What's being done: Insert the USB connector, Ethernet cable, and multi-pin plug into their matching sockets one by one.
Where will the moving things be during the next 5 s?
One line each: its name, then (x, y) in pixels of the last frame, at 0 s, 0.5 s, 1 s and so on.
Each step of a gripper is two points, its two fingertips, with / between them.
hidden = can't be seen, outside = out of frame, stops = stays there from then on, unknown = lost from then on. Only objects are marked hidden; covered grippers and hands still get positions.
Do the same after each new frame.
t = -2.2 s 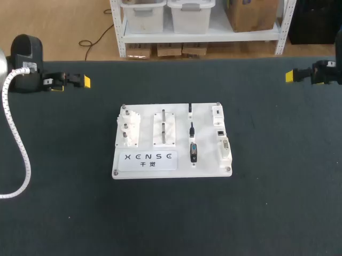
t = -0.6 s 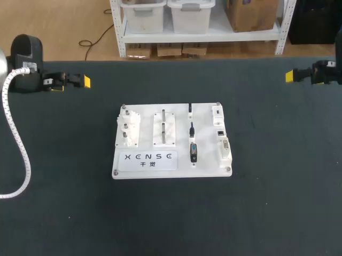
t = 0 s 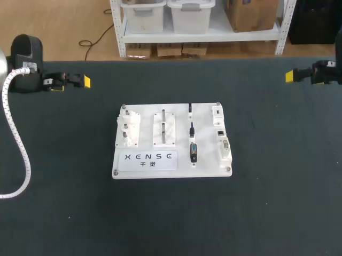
robot's right gripper: (288, 79)/(311, 81) (251, 66)/(277, 66) (205, 79)/(236, 75) (185, 95)/(216, 90) (180, 101)/(210, 97) (180, 102)/(210, 97) (182, 104)/(212, 103) (177, 106)/(207, 104) (188, 110)/(199, 109) (190, 110)/(195, 109) (190, 107)/(193, 107)

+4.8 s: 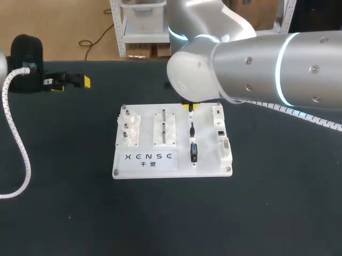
small black USB connector: (191, 108) (201, 107) (211, 107) (221, 107) stops
robot's right gripper: (191, 109)/(193, 109) (197, 100)/(200, 100) (222, 106)/(225, 106) (220, 108)/(223, 108) (218, 109)/(220, 109) stops

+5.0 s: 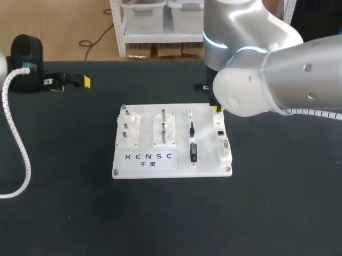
black Ethernet plug: (192, 130) (192, 130) (192, 130) (192, 130) (192, 130) (192, 130) (193, 126) (206, 123) (221, 122) (222, 124) (222, 127)
robot's right gripper: (218, 110)/(221, 110) (220, 111)/(223, 111) (213, 105)/(223, 105) (191, 112)/(222, 109) (185, 133)/(212, 130) (189, 133)/(204, 132) (192, 131)/(196, 130) (203, 119)/(208, 118) (220, 124)/(225, 124) (221, 128)/(225, 128) (221, 129)/(226, 129)

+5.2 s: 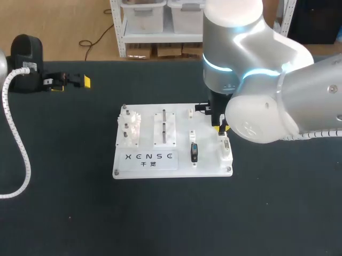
black multi-pin plug: (194, 153) (193, 153) (193, 153) (193, 153) (195, 149) (196, 145) (207, 139) (221, 133) (223, 135) (225, 137) (227, 139)
robot's right gripper: (221, 129)/(226, 129) (210, 120)/(230, 117) (187, 139)/(221, 134) (180, 151)/(212, 148) (192, 154)/(200, 153) (194, 147)/(200, 147) (205, 137)/(211, 136) (219, 134)/(225, 133) (223, 135)/(230, 134) (225, 139)/(232, 139) (224, 140)/(231, 139)

